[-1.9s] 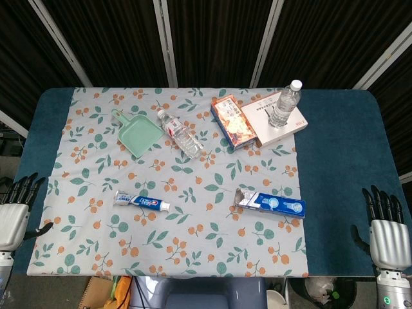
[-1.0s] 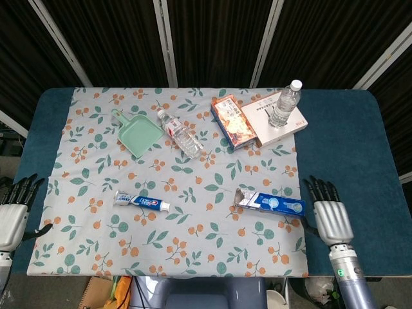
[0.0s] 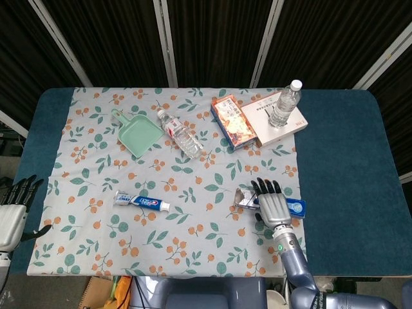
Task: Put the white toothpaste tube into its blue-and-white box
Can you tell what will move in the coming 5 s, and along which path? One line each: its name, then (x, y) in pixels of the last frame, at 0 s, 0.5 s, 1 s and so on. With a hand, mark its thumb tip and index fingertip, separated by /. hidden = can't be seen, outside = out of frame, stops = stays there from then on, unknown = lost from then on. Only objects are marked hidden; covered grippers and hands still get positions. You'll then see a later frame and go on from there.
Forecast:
white and blue toothpaste tube: (141, 201) (141, 201) (141, 201) (141, 201) (141, 201) (141, 201) (141, 201) (140, 203) (145, 184) (163, 163) (175, 161)
blue-and-white toothpaste box: (270, 203) (271, 202) (269, 207) (271, 210) (274, 211) (276, 212) (277, 211) (277, 208) (273, 209) (260, 208) (246, 197)
left robot hand: (51, 225)/(43, 180) (52, 226)/(44, 180) (52, 226)/(44, 180) (59, 225)/(55, 180) (76, 217)/(77, 179) (111, 207)/(119, 179) (127, 207)/(136, 184) (128, 209)/(135, 192) (129, 191)/(138, 174) (140, 166)/(157, 147) (155, 161)/(172, 143)
right robot hand: (257, 214)/(252, 181) (263, 211)/(259, 182) (260, 214)/(259, 192) (263, 217)/(262, 194) (266, 219)/(266, 196) (269, 220)/(270, 196) (270, 218)/(272, 194) (270, 216)/(272, 192) (267, 217)/(267, 193) (255, 216)/(255, 192) (240, 206)/(240, 182)

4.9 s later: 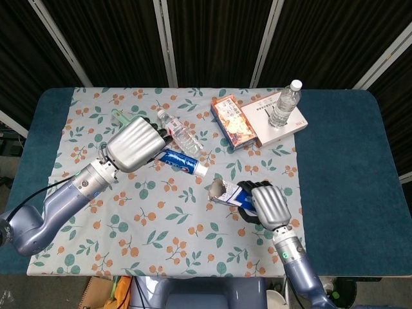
white and blue toothpaste tube: (174, 159) (178, 167) (182, 161) (197, 162) (211, 165) (224, 165) (242, 163) (262, 164) hidden (302, 170) hidden
blue-and-white toothpaste box: (244, 199) (252, 191) (257, 192) (261, 191) (263, 190) (268, 190) (276, 191) (287, 189) (293, 186) (301, 178) (311, 176)
left robot hand: (153, 160)/(170, 141) (162, 165)/(179, 150) (166, 161)/(184, 146) (182, 163)/(199, 148) (196, 166)/(214, 151) (229, 170)/(216, 147) (263, 173)/(238, 139) (279, 169)/(264, 129) (277, 162)/(261, 120) (213, 147)/(203, 108) (112, 173)/(119, 143)
right robot hand: (239, 207)/(239, 184) (246, 199)/(247, 176) (251, 200)/(252, 177) (254, 199)/(256, 177) (256, 197)/(259, 174) (259, 197)/(264, 173) (264, 194)/(272, 171) (274, 189)/(289, 167) (282, 188)/(298, 165) (292, 182)/(312, 160) (302, 181)/(321, 158)

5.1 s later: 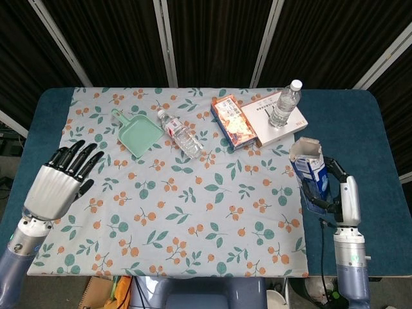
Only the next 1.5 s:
blue-and-white toothpaste box: (312, 176) (292, 201) (271, 219) (267, 223)
left robot hand: (92, 181)/(103, 153) (71, 205)/(77, 175) (68, 215)/(71, 182) (66, 219)/(66, 181)
right robot hand: (304, 181)/(323, 158) (287, 208)/(295, 187) (264, 225)/(265, 198) (277, 225)/(276, 190)

